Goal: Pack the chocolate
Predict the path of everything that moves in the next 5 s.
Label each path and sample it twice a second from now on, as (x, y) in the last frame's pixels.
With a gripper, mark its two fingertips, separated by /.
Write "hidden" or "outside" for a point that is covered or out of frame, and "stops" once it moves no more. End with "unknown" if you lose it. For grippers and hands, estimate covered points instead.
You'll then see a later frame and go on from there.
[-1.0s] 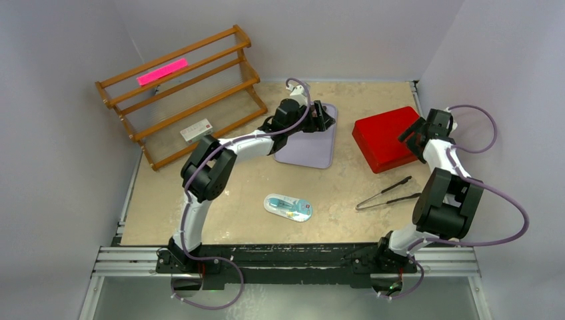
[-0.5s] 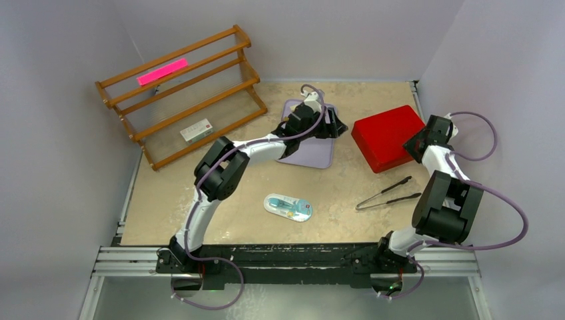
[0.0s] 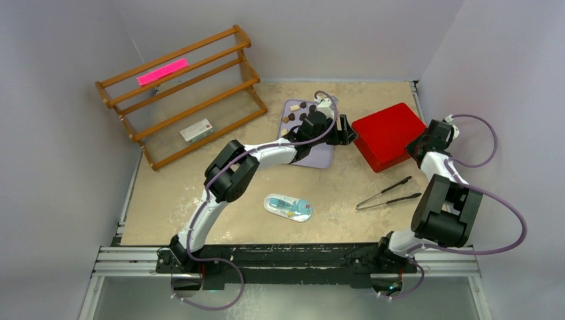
robot's left gripper: (343, 134)/(357, 135) (355, 136)/(369, 139) (353, 142)/(366, 145) (351, 143)/(366, 145) (341, 114)/(360, 117) (340, 120)/(353, 123) (347, 123)/(355, 126) (351, 128)/(359, 131) (349, 132)/(362, 136) (313, 118)/(334, 121) (258, 148)/(281, 157)
robot's right gripper: (407, 148)/(410, 151) (394, 144)/(400, 150) (395, 149)/(395, 149) (395, 146)/(399, 150) (392, 145)/(401, 154) (391, 144)/(399, 153) (395, 147)/(396, 148) (395, 146)/(401, 151) (396, 155)/(396, 155) (397, 139)/(397, 139) (410, 115)/(410, 115)

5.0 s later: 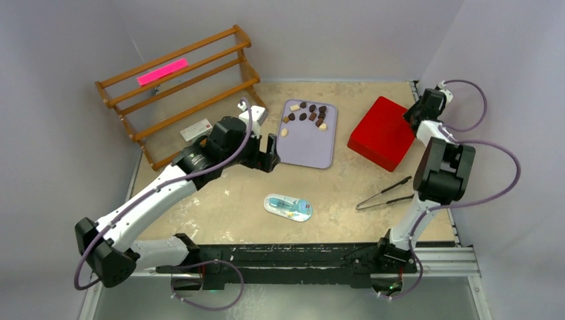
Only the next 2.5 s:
robot's left gripper: (256, 150)/(279, 159) (248, 158)/(270, 169) (241, 156)/(264, 166) (237, 154)/(260, 163) (224, 150)/(250, 157) (212, 148)/(238, 155)
robot's right gripper: (410, 116)/(410, 116) (394, 112)/(394, 112) (375, 114)/(375, 114) (369, 118)/(369, 118) (340, 130)/(364, 132) (342, 146)/(364, 143)

